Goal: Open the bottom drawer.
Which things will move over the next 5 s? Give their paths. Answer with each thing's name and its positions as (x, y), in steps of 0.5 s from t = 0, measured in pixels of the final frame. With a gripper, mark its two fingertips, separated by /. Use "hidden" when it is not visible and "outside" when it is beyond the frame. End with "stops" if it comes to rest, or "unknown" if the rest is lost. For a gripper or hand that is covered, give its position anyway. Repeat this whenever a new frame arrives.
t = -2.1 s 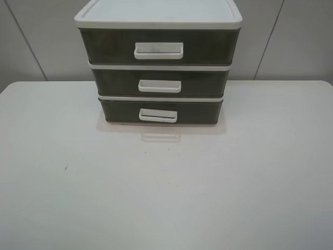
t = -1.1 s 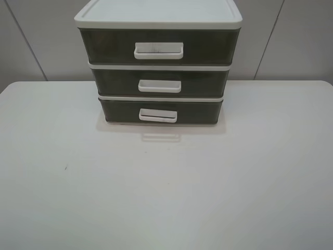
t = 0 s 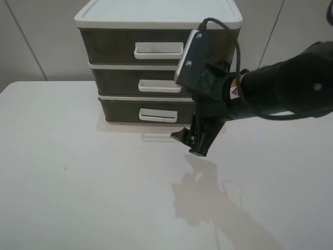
black robot gripper: (171, 135)/(180, 90) (172, 156)/(173, 107) (174, 152)/(171, 106) (171, 152)/(169, 108) (169, 153)/(166, 111) (167, 153)/(164, 112) (166, 149)/(163, 110) (167, 149)/(164, 110) (171, 152)/(167, 114) (171, 145)/(168, 115) (169, 130)/(168, 116)

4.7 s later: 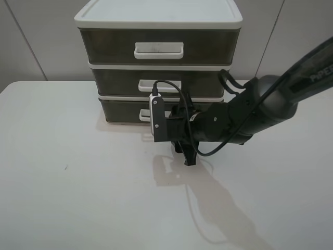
smoky plastic drawer with white handle: (161, 111) (161, 111) (161, 111) (161, 113) (161, 114) (161, 115) (160, 116) (160, 117) stops
black robot gripper: (170, 140)/(168, 115) (169, 123)/(168, 117) (169, 122)/(168, 117) (169, 124)/(168, 119) (168, 126)/(168, 121) (168, 128)/(168, 123) (167, 130)/(167, 125) (166, 135)/(165, 130) (166, 136)/(165, 131) (166, 137)/(166, 132) (168, 139)/(167, 133)

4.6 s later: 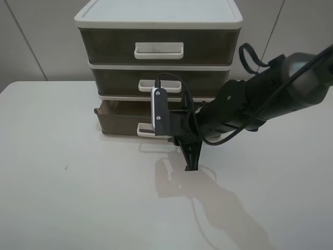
black robot gripper: (166, 137)/(166, 132) (168, 140)/(167, 133) (169, 142)/(168, 135) (171, 144)/(169, 136) (172, 148)/(170, 138) (173, 151)/(170, 138) (173, 154)/(169, 135) (174, 161)/(170, 132) (175, 166)/(171, 130) outside outside

